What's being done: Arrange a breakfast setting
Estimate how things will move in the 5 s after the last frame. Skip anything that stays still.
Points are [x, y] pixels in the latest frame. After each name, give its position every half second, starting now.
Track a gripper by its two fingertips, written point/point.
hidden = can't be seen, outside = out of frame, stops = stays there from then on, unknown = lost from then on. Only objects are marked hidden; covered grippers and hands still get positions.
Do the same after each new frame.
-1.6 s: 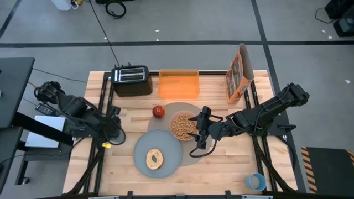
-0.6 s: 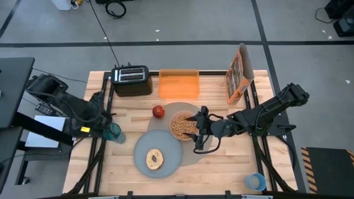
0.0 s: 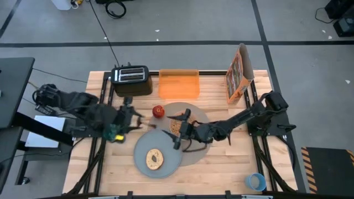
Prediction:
metal spoon: [147, 125] [152, 119] [157, 112] [159, 110] [162, 112] [179, 121] [196, 129] [209, 136] [207, 134] stops
robot's left gripper: [143, 118]/[141, 127] [161, 101]/[160, 110] [164, 101]/[164, 110] [164, 102]/[163, 110] [163, 101]/[162, 111] [150, 95]/[151, 108] [153, 96]/[154, 108] [152, 98]/[153, 110] stops
robot's right gripper: [162, 130]/[167, 117] [163, 111]/[166, 101] [163, 109]/[164, 103] [163, 107]/[164, 104] [165, 106]/[165, 105] [196, 106]/[197, 105] [213, 129]/[214, 129] [208, 135]/[209, 135] [207, 134]/[208, 134] stops

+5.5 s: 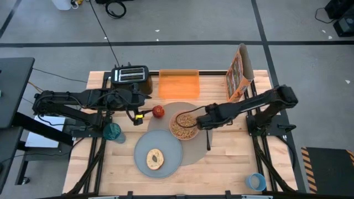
robot's left gripper: [152, 98]/[154, 110] [163, 112]/[161, 124] [161, 115]/[160, 126] [159, 94]/[161, 105] [159, 97]/[161, 109] [161, 112]/[160, 124] [159, 128]/[155, 140] [158, 132]/[153, 144] [158, 131]/[154, 143] [156, 126]/[153, 138] [151, 126]/[148, 138]
robot's right gripper: [208, 124]/[212, 124] [203, 126]/[206, 123] [185, 145]/[185, 143] [189, 116]/[189, 116] [208, 146]/[208, 146] [239, 188]/[242, 186] [249, 187]/[257, 184] [248, 187]/[255, 185] [247, 185]/[248, 185] [223, 150]/[223, 150] [209, 110]/[209, 110]

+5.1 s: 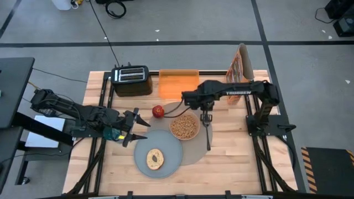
robot's left gripper: [151, 126]/[148, 138] [151, 126]/[148, 137] [151, 125]/[148, 137] [151, 125]/[148, 136] [151, 124]/[148, 136] [152, 120]/[150, 132] [156, 109]/[155, 120] [146, 104]/[146, 113] [146, 109]/[146, 116] [144, 109]/[144, 115] [139, 110]/[139, 117]
robot's right gripper: [207, 107]/[207, 107] [203, 108]/[203, 108] [206, 105]/[206, 104] [203, 104]/[203, 103] [203, 104]/[202, 100] [195, 105]/[195, 100] [197, 123]/[196, 118] [212, 125]/[210, 121] [211, 122]/[210, 122] [211, 123]/[211, 123] [214, 123]/[214, 123]

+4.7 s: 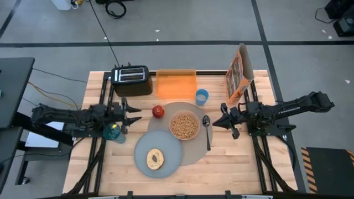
robot's left gripper: [142, 110]/[142, 117] [138, 111]/[138, 117] [138, 111]/[138, 118] [138, 112]/[138, 118] [138, 112]/[138, 118] [139, 113]/[138, 120] [138, 120]/[138, 120] stops
robot's right gripper: [212, 124]/[212, 124] [215, 121]/[215, 121] [216, 119]/[216, 119] [220, 113]/[220, 113] [224, 115]/[224, 115] [221, 116]/[221, 116] stops

